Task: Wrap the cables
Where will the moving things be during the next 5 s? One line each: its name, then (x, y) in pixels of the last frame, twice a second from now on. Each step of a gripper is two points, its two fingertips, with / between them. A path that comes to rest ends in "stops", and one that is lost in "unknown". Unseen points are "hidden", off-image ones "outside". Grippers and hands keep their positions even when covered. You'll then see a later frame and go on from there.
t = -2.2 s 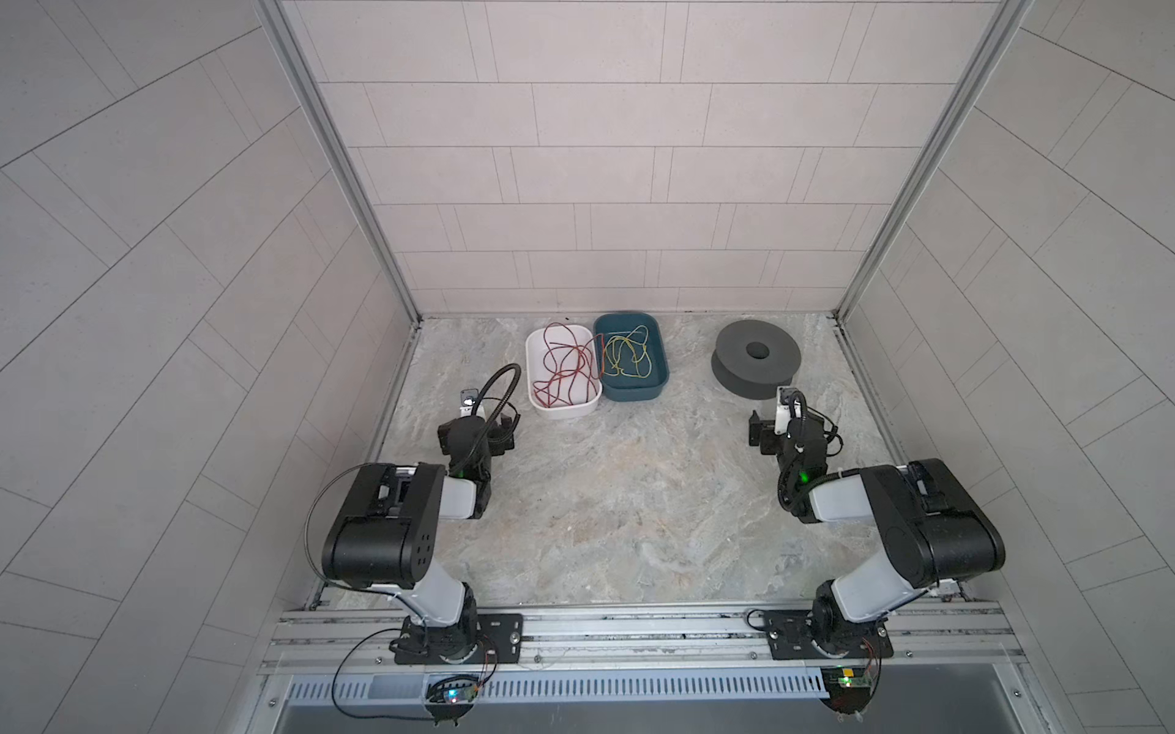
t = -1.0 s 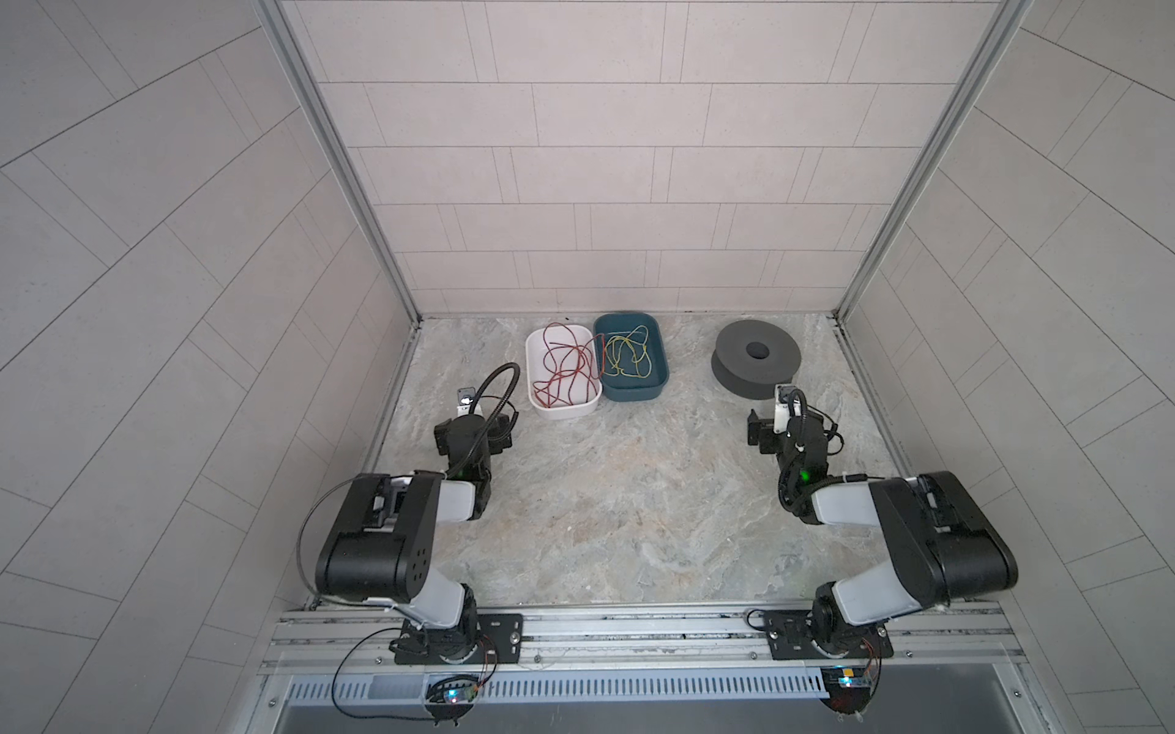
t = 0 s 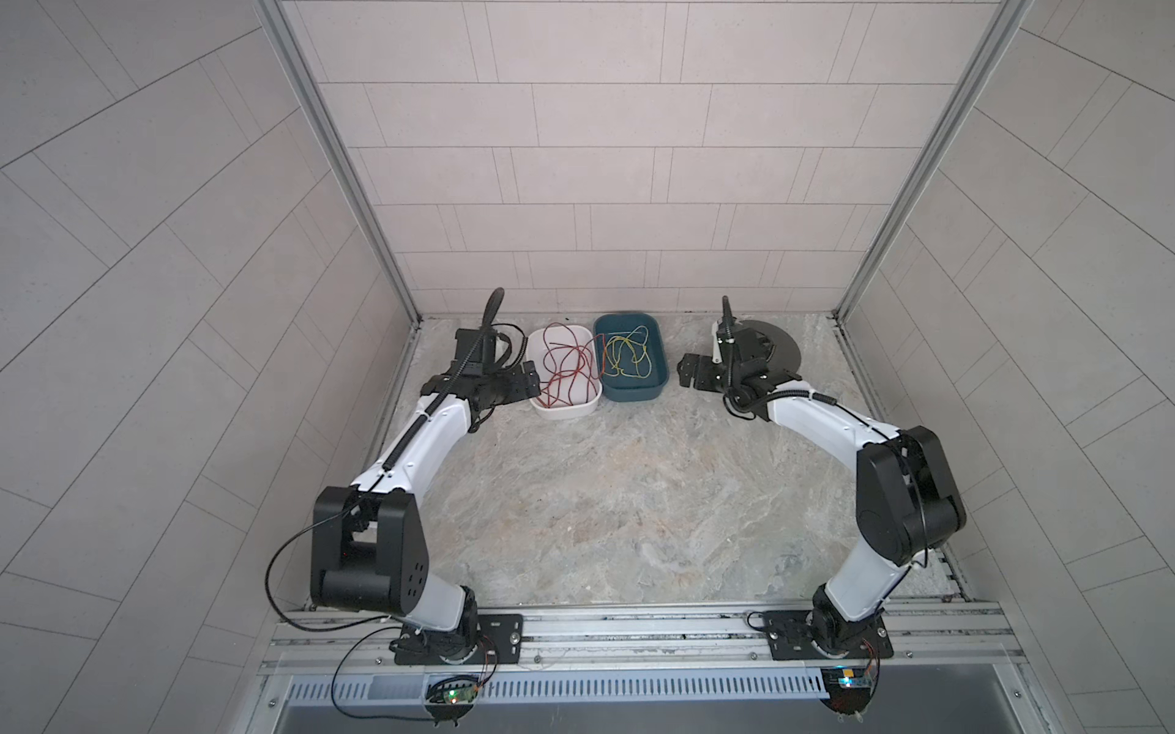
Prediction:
yellow cable: (626, 354) (626, 354) (629, 358) (631, 362) (633, 365) (633, 365) (633, 365) (632, 365) (638, 364) (650, 357) (652, 382)
left gripper: (538, 374)/(536, 391) (575, 378)/(571, 396) (579, 380)/(574, 397) stops
right gripper: (681, 363)/(681, 380) (668, 371)/(668, 387) (669, 371)/(670, 384) (670, 371)/(672, 381) (671, 367)/(673, 380) (658, 355)/(660, 372) (646, 355)/(648, 370) (648, 360)/(649, 370) (651, 357)/(651, 363) (661, 344)/(661, 349) (672, 366)/(673, 371)

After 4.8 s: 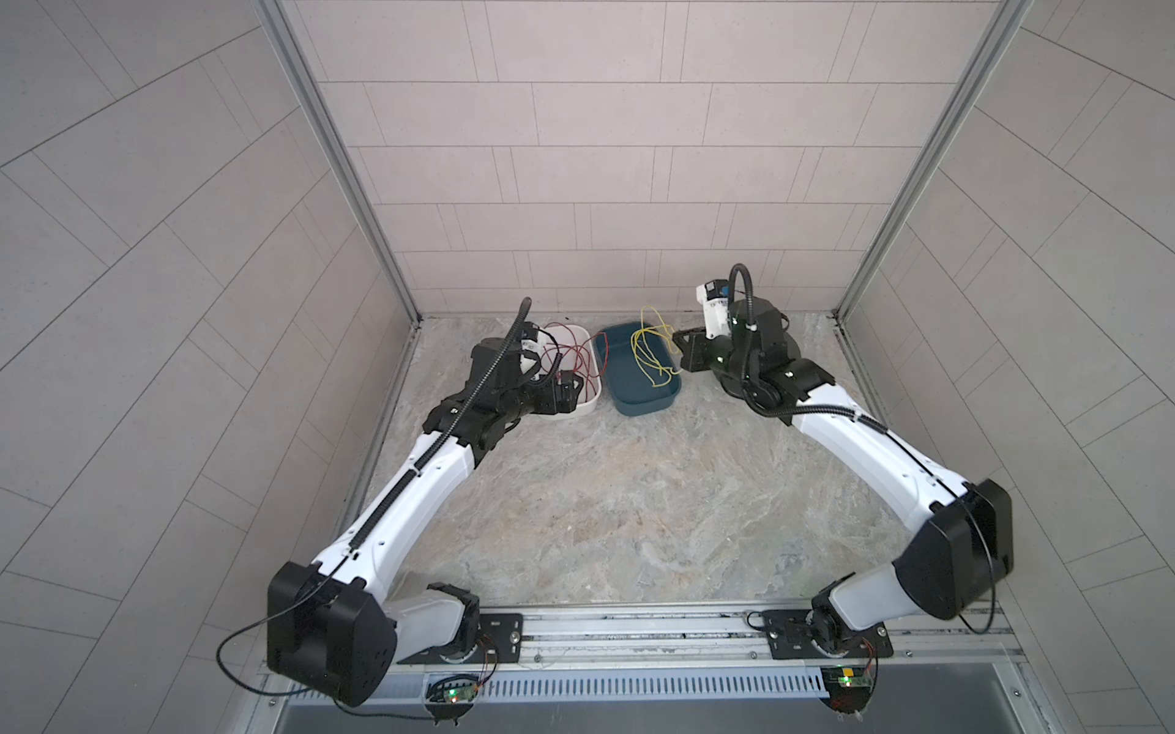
yellow cable: (652, 350) (653, 430) (638, 447) (619, 447) (606, 446) (606, 451) (602, 439) (608, 429) (613, 420) (611, 417) (628, 409)
left gripper: (584, 380)/(578, 396) (587, 395)/(580, 410) (592, 398)/(583, 416) (597, 398)/(587, 420) (600, 398)/(589, 422) (595, 407)/(591, 413) (587, 400)/(586, 406) (593, 389)/(591, 396) (598, 379)/(596, 386) (600, 373)/(599, 380) (608, 360)/(606, 367)
right gripper: (672, 336)/(672, 341) (672, 411)/(673, 416) (658, 428)/(660, 433) (640, 430)/(642, 435) (628, 433)/(630, 439) (628, 433)/(630, 439) (635, 433)/(637, 439) (641, 423)/(642, 430) (647, 413)/(646, 422) stops

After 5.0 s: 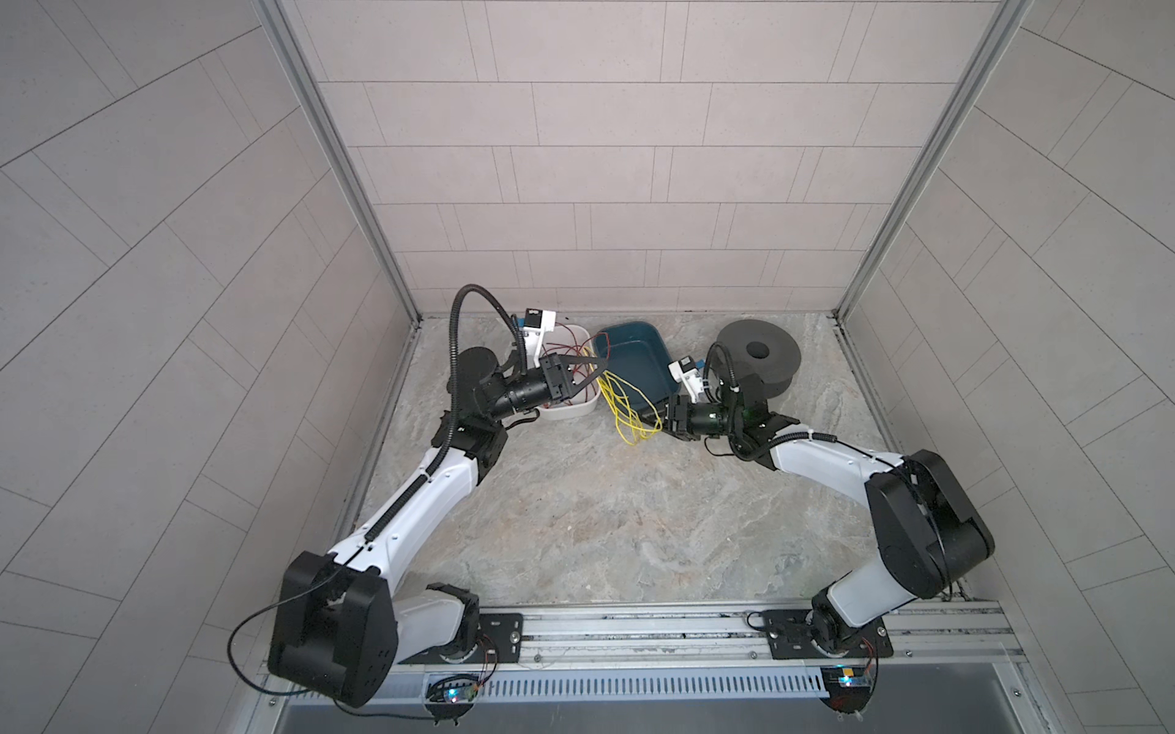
yellow cable: (628, 409) (630, 407) (630, 407) (632, 400) (633, 395) (633, 402) (635, 408) (644, 411) (633, 417) (589, 422) (599, 420)
left gripper: (608, 360)/(606, 367) (608, 358)/(606, 365) (608, 358)/(606, 365) (606, 354)/(604, 361) (606, 356)/(604, 363) (589, 368)/(587, 375) (573, 379)/(572, 384) (567, 383)/(565, 388) (571, 387)/(569, 393) (576, 384)/(575, 389) (578, 380)/(576, 385)
right gripper: (648, 407)/(646, 420) (641, 398)/(637, 411) (635, 402)/(633, 415) (641, 406)/(641, 413) (663, 407)/(663, 415) (671, 408)/(671, 415) (680, 410)/(680, 416) (692, 415)/(692, 421) (685, 424)/(687, 431) (676, 420)/(672, 431) (657, 422)/(654, 431)

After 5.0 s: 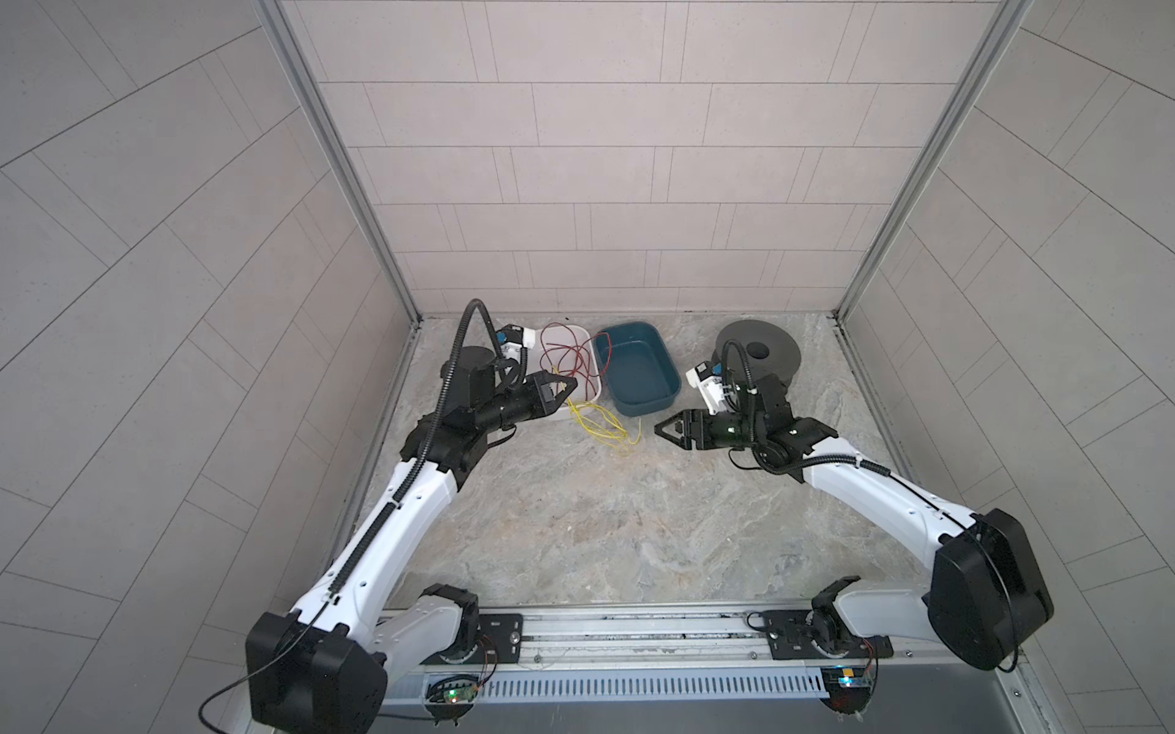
yellow cable: (599, 420) (601, 420) (601, 420) (599, 420) (613, 403) (624, 384) (617, 373) (611, 371) (610, 375) (610, 381) (619, 396)
left gripper: (578, 380)/(576, 385) (578, 379)/(576, 384) (578, 377)/(576, 383) (578, 376)/(576, 382) (565, 363)/(563, 369) (532, 347)/(531, 352) (464, 353)/(462, 358) (417, 356)/(416, 361) (397, 356)/(395, 361) (433, 354)/(431, 360) (480, 361)/(480, 368)
right gripper: (657, 422)/(654, 431) (648, 423)/(644, 433) (639, 426)/(637, 434) (630, 429)/(630, 435) (672, 407)/(672, 413) (720, 387)/(720, 393) (782, 378)/(784, 384) (832, 382)/(834, 388) (858, 380)/(860, 386) (836, 409)/(836, 414) (836, 407)/(833, 417)

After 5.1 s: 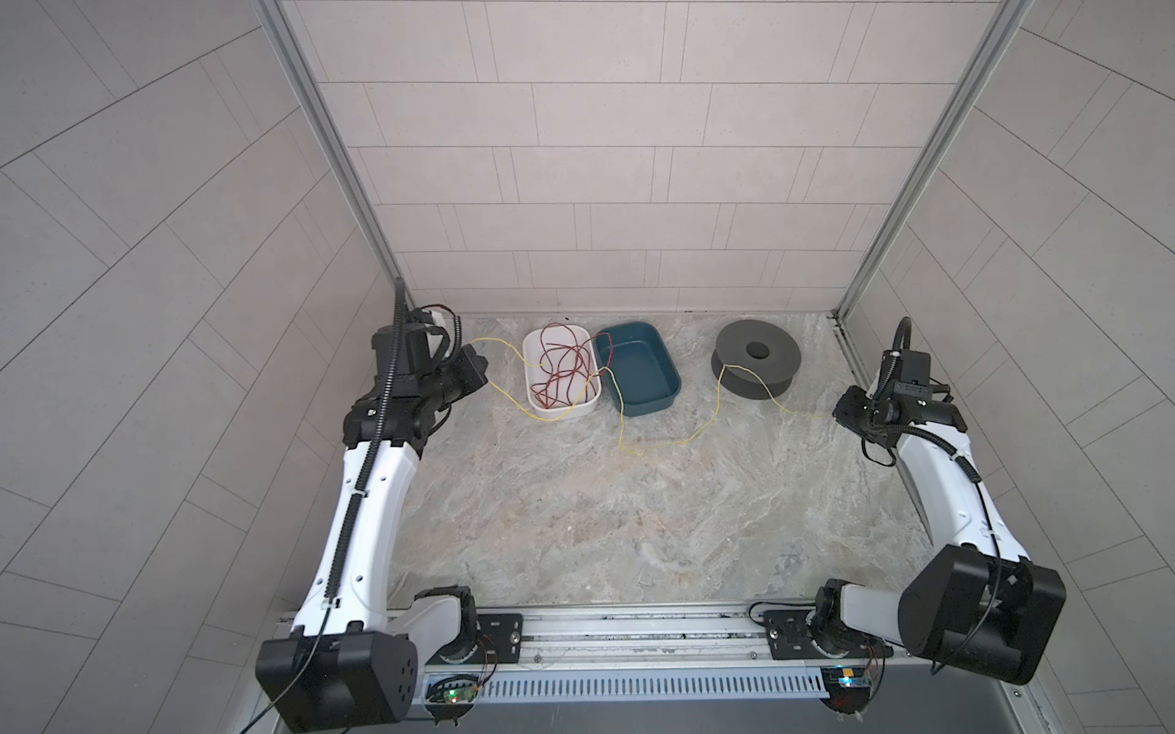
yellow cable: (621, 398) (622, 406) (623, 413) (626, 419) (628, 423) (628, 423) (630, 426) (642, 440) (656, 463) (661, 482) (664, 497)
dark grey spool: (756, 358) (756, 358) (756, 358) (756, 358) (756, 356) (756, 352) (764, 350) (777, 337) (760, 341) (730, 371) (715, 392)
left gripper: (487, 361)/(487, 369) (512, 375)/(510, 381) (527, 387)/(525, 392) (530, 396)/(528, 401) (530, 402)/(528, 408) (533, 407)/(531, 413) (540, 411)/(538, 416) (563, 416)/(562, 422) (587, 424)/(585, 429) (590, 431)/(588, 437) (588, 438)/(586, 444)
right gripper: (837, 406)/(834, 417) (811, 387)/(812, 402) (793, 371)/(797, 389) (782, 364)/(788, 384) (776, 358)/(783, 379) (774, 348)/(781, 367) (781, 339)/(787, 356) (789, 322)/(794, 339) (763, 326)/(768, 344) (725, 354)/(733, 371) (705, 374)/(712, 390)

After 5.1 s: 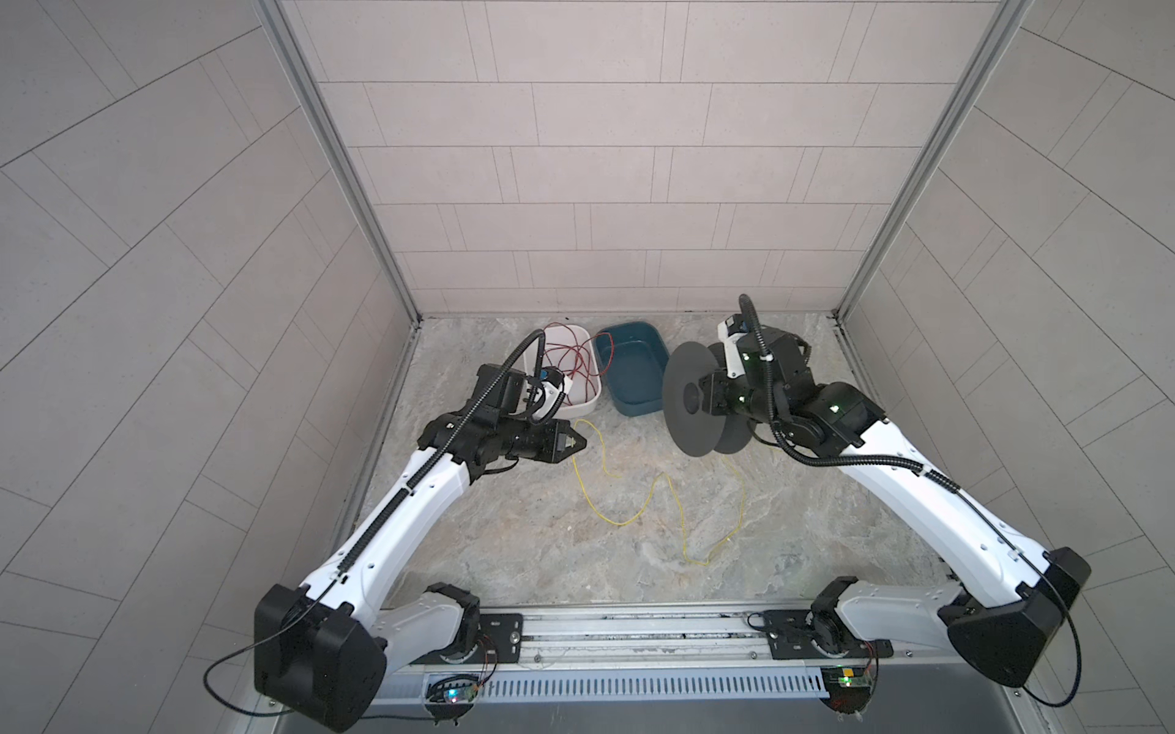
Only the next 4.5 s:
yellow cable: (665, 501) (665, 502) (665, 503) (665, 503) (665, 503) (667, 502) (668, 487) (664, 447) (657, 417) (657, 413)
dark grey spool: (711, 398) (690, 416) (677, 418) stops
left gripper: (587, 440)/(586, 446) (587, 443)/(585, 449) (586, 446)/(584, 451) (586, 446)/(584, 451) (586, 446)/(584, 451) (588, 444)/(586, 449) (592, 425)/(590, 431) (596, 384)/(594, 389) (598, 361)/(596, 366) (597, 363)/(595, 369)
right gripper: (699, 380)/(707, 395) (667, 404)/(679, 409) (652, 407)/(666, 408) (647, 405)/(662, 407) (644, 404)/(661, 406) (641, 401)/(656, 411) (639, 404)/(655, 419) (626, 419)/(646, 439) (601, 429)/(622, 454) (589, 415)/(604, 442)

